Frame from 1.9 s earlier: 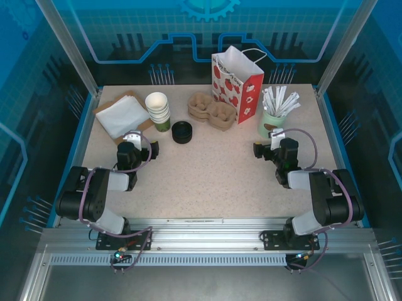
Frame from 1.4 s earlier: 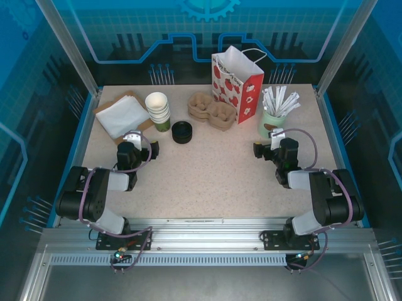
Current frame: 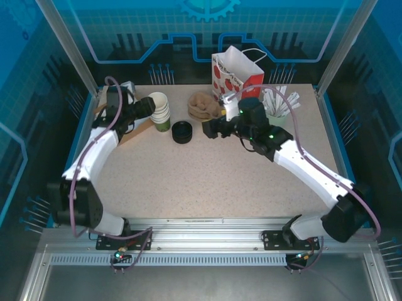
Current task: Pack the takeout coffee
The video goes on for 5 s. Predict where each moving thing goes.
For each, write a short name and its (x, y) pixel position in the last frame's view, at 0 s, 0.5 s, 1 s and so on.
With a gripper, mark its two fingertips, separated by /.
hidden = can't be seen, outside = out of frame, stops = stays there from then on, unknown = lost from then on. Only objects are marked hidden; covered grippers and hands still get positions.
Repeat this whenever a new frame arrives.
green paper cup: (157, 105) (157, 105) (158, 104) (161, 108) (180, 137) (199, 167) (201, 169) (202, 170) stops
robot's left gripper: (135, 107)/(150, 103) (144, 101)/(151, 99) (147, 102)/(149, 101) (145, 94)/(147, 94) (148, 90)/(149, 90) (189, 159)/(190, 159) (192, 163)/(198, 165) (166, 135)/(177, 134) (169, 130)/(178, 130) stops
robot's right gripper: (205, 122)/(223, 113) (196, 132)/(213, 122) (196, 132)/(213, 122) (196, 134)/(214, 123) (214, 128)/(234, 118) (236, 140)/(256, 133) (235, 142)/(255, 134) (221, 146)/(240, 136) (217, 148)/(235, 138) stops

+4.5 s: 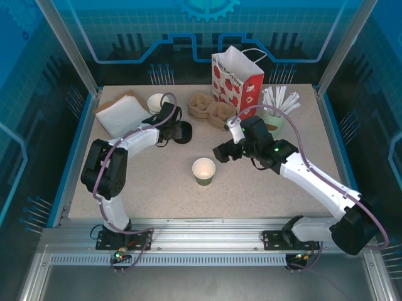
black plastic lid: (182, 130) (182, 130) (183, 127) (184, 123) (186, 119) (191, 116) (192, 116) (193, 116) (196, 116) (210, 120) (212, 150)
robot's left gripper: (169, 131)/(176, 131) (170, 132)/(175, 132) (171, 132)/(174, 132) (171, 124)/(173, 124) (176, 120)/(178, 119) (185, 118)/(186, 117) (187, 118)/(187, 117) (191, 120)/(191, 119) (191, 119)/(191, 118) (182, 124)/(185, 120) (168, 135)/(177, 133)
robot's right gripper: (216, 149)/(234, 138) (216, 149)/(234, 138) (216, 149)/(234, 139) (217, 148)/(235, 137) (215, 123)/(227, 116) (201, 125)/(204, 114) (194, 125)/(196, 114) (193, 122)/(194, 112) (193, 119)/(194, 110) (209, 123)/(216, 118) (209, 153)/(220, 146)

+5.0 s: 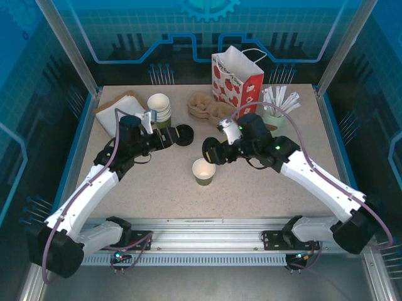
black plastic lid: (212, 150) (202, 164) (203, 166) (205, 167) stops
robot's left gripper: (168, 135)/(177, 132) (158, 140)/(169, 138) (153, 143)/(165, 141) (152, 143)/(165, 141) (152, 143)/(164, 141) (152, 143)/(164, 141) (152, 143)/(164, 141) (152, 143)/(164, 141) (151, 145)/(164, 144) (150, 155)/(162, 153) (150, 154)/(162, 152)
robot's right gripper: (209, 153)/(220, 146) (199, 168)/(208, 158) (199, 169)/(208, 158) (201, 171)/(209, 159) (200, 172)/(208, 160) stops

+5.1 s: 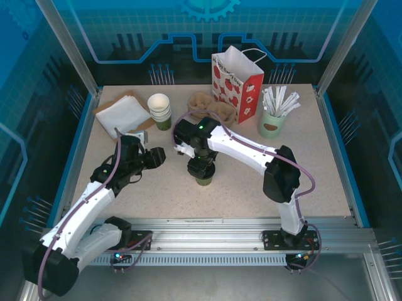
robot's left gripper: (150, 154)/(162, 152) (151, 155)/(163, 153) (156, 160)/(165, 158) (170, 167)/(177, 164) (184, 169)/(188, 166) (188, 171)/(192, 168) (188, 171)/(192, 169) (188, 172)/(192, 169) (189, 174)/(194, 172) (187, 173)/(193, 170) (191, 174)/(198, 171)
robot's right gripper: (199, 174)/(208, 160) (198, 174)/(207, 159) (199, 174)/(207, 161) (198, 175)/(206, 161) (198, 176)/(206, 162) (198, 176)/(206, 162) (198, 176)/(206, 161) (199, 179)/(208, 164) (198, 180)/(209, 165) (199, 178)/(210, 162) (210, 173)/(220, 165)

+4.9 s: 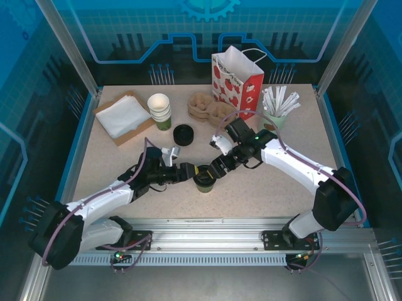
green paper cup: (205, 179) (205, 179) (204, 178) (204, 178) (204, 178) (204, 178) (195, 175) (191, 173) (193, 173) stops
black plastic lid: (205, 176) (205, 175) (204, 175) (204, 174) (204, 174) (204, 174) (193, 170) (188, 167) (191, 168) (195, 170) (195, 170)
robot's left gripper: (190, 174)/(198, 171) (192, 175)/(198, 173) (193, 173)/(200, 171) (193, 163)/(202, 160) (166, 147)/(177, 144) (163, 149)/(175, 145) (157, 148)/(169, 143) (154, 152)/(165, 147) (165, 165)/(176, 160) (170, 166)/(180, 162) (173, 168)/(183, 163)
robot's right gripper: (211, 173)/(222, 164) (211, 172)/(218, 167) (211, 171)/(218, 167) (211, 166)/(223, 158) (213, 191)/(226, 174) (207, 192)/(217, 174) (198, 185)/(206, 171) (191, 180)/(198, 167) (198, 186)/(206, 171) (202, 185)/(213, 168) (205, 167)/(216, 168)

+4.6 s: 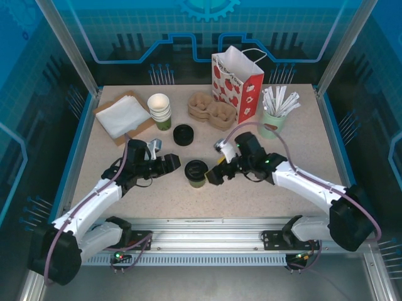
green paper cup: (197, 174) (195, 174) (194, 174) (188, 174) (181, 174) stops
black plastic lid: (196, 171) (195, 170) (194, 170) (187, 170) (180, 170) stops
robot's left gripper: (170, 167)/(181, 162) (174, 168)/(184, 164) (177, 167)/(186, 163) (169, 166)/(179, 162) (163, 166)/(174, 163) (160, 153)/(173, 150) (163, 141)/(176, 139) stops
robot's right gripper: (206, 175)/(218, 164) (203, 168)/(215, 170) (201, 167)/(209, 170) (194, 169)/(201, 172) (184, 168)/(191, 170) (191, 148)/(204, 148) (203, 117)/(214, 109) (205, 112)/(214, 106) (209, 109)/(216, 103) stops

